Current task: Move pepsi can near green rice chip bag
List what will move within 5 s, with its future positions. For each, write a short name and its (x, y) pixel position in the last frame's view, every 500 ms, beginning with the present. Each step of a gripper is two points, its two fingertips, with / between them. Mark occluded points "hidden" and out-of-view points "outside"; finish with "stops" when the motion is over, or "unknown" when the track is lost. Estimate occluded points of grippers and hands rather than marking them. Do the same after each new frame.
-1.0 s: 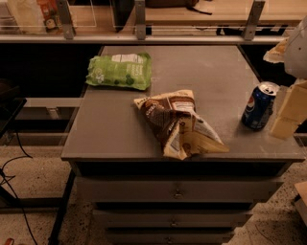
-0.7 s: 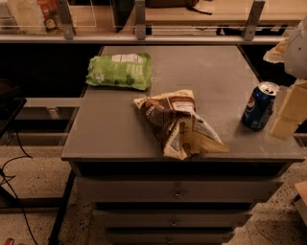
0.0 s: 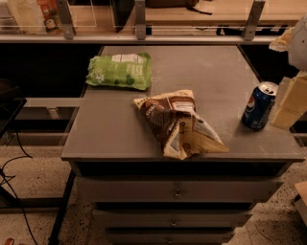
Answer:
blue pepsi can: (261, 106) (261, 106) (261, 106) (261, 106) (261, 106) (259, 106) (259, 106) (252, 96) (242, 75) (221, 59) (197, 57)
robot gripper: (277, 127)/(270, 47) (279, 120)/(277, 48) (283, 117)/(283, 53) (277, 117)/(274, 65) (266, 112)/(259, 92) (263, 113)/(256, 95) (261, 113)/(256, 95) (255, 102)/(250, 85) (246, 81)/(240, 65) (225, 65)/(221, 49) (201, 64)/(197, 48)

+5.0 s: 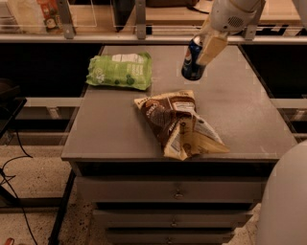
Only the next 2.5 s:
blue pepsi can: (197, 57) (178, 65) (164, 69) (166, 66) (167, 63) (168, 60)
robot gripper: (201, 64)/(197, 48) (182, 71)/(179, 55) (168, 76)/(166, 60) (169, 72)/(167, 57) (171, 68)/(168, 53) (171, 66)/(169, 51)

